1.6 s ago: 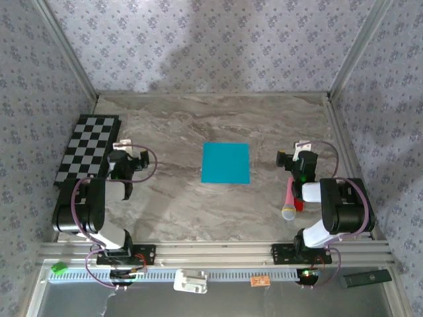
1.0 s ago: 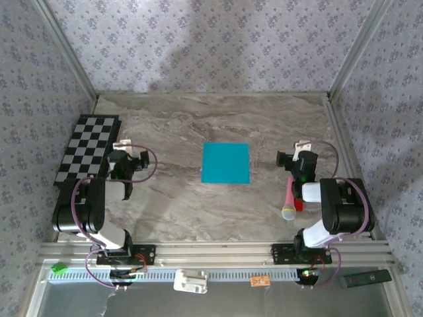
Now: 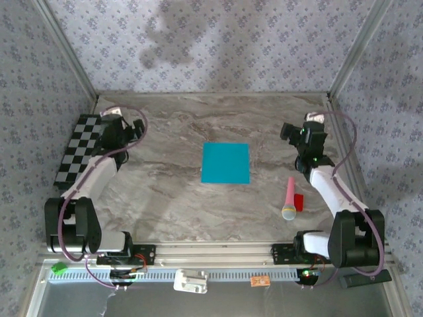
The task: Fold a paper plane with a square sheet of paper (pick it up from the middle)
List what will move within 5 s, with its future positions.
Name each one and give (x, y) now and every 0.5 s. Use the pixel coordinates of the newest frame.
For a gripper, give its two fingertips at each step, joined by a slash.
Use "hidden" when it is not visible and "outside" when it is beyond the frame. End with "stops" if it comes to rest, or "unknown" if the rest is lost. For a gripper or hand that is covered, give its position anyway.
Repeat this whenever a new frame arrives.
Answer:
teal paper sheet: (225, 163) (221, 164) (217, 165) (213, 165) (207, 167) (202, 168) (199, 169) (199, 169) (198, 167) (198, 165) (197, 163)
robot's left gripper: (114, 131)/(137, 124) (152, 142)/(170, 132) (169, 154)/(187, 144) (166, 155)/(184, 144) (172, 159)/(193, 150) (189, 165)/(209, 163) (193, 170)/(212, 171) (193, 170)/(211, 171) (198, 169)/(207, 169) (202, 153)/(208, 149) (191, 166)/(199, 162)
robot's right gripper: (289, 126)/(313, 132) (251, 147)/(269, 155) (228, 153)/(246, 158) (211, 157)/(228, 163) (223, 141)/(241, 151) (244, 143)/(263, 153) (242, 143)/(261, 153) (242, 143)/(261, 153) (243, 143)/(261, 153) (242, 139)/(259, 149) (232, 144)/(249, 153)

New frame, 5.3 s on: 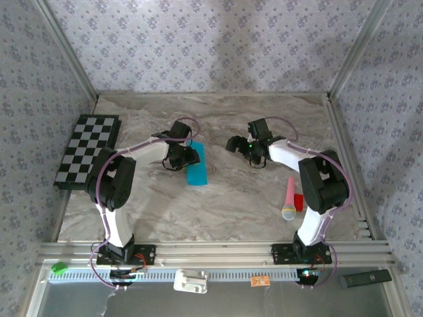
robot's right gripper: (229, 148)/(246, 157) (225, 150)/(241, 158) (223, 153)/(240, 161) (223, 154)/(240, 161) (223, 154)/(239, 161) (215, 152)/(229, 158) (209, 155)/(215, 158) (202, 159)/(203, 160) (199, 162)/(200, 162) (200, 165)/(200, 165) (203, 165)/(203, 165)

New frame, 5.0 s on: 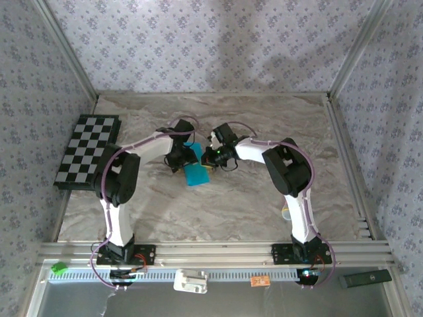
robot's left gripper: (181, 169)/(192, 164) (187, 157)/(194, 152) (194, 164)/(197, 162) (193, 163)/(195, 162) (187, 165)/(188, 165) (179, 162)/(180, 162) (192, 169)/(193, 169) (180, 174)/(181, 173) (188, 168)/(189, 167) (181, 171)/(181, 170) (190, 175)/(191, 175)

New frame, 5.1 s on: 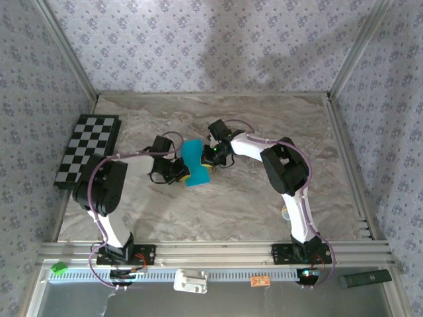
teal paper sheet: (194, 162) (194, 162) (194, 162) (196, 163) (203, 164) stops
robot's left gripper: (188, 177)/(189, 176) (191, 173)/(192, 172) (188, 185)/(188, 185) (184, 171)/(185, 171) (194, 162)/(194, 162) (198, 161)/(199, 160) (191, 161)/(191, 160) (199, 155)/(200, 155) (191, 154)/(191, 154) (191, 151)/(192, 151) (192, 149)/(193, 149)
robot's right gripper: (206, 166)/(206, 166) (206, 166)/(206, 166) (206, 166)/(206, 166) (207, 166)/(208, 166) (215, 168)/(215, 168) stops

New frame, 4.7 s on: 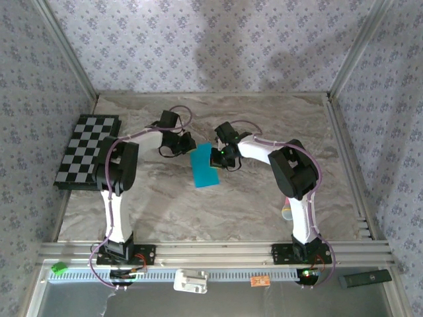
robot's left gripper: (195, 149)/(195, 149) (189, 147)/(190, 147) (192, 147)/(193, 147) (195, 161)/(196, 161) (196, 160)/(196, 160) (201, 153)/(203, 152) (205, 161)/(206, 161) (201, 166)/(202, 165) (199, 164)/(200, 164) (200, 173)/(202, 172) (196, 182)/(197, 181)
robot's right gripper: (215, 169)/(216, 169) (215, 169)/(216, 169) (215, 167)/(215, 167) (216, 166)/(216, 166) (221, 162)/(223, 163) (220, 164)/(222, 164) (222, 161)/(223, 162) (219, 161)/(221, 162) (216, 163)/(218, 163) stops

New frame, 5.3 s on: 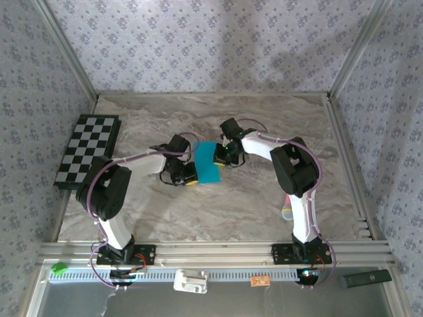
robot's left gripper: (194, 182)/(196, 181) (197, 160)/(198, 159) (197, 162)/(198, 161) (196, 165)/(197, 164) (196, 165)/(197, 164) (196, 165)/(197, 164) (196, 165)/(197, 164) (196, 165)/(197, 164) (198, 158)/(200, 157) (198, 162)/(200, 161) (199, 162)/(200, 161)
robot's right gripper: (216, 162)/(218, 163) (221, 161)/(228, 163) (223, 165)/(230, 168) (220, 169)/(227, 172) (219, 174)/(224, 177) (218, 178)/(223, 180) (216, 174)/(220, 176) (219, 174)/(219, 174) (223, 177)/(224, 177) stops

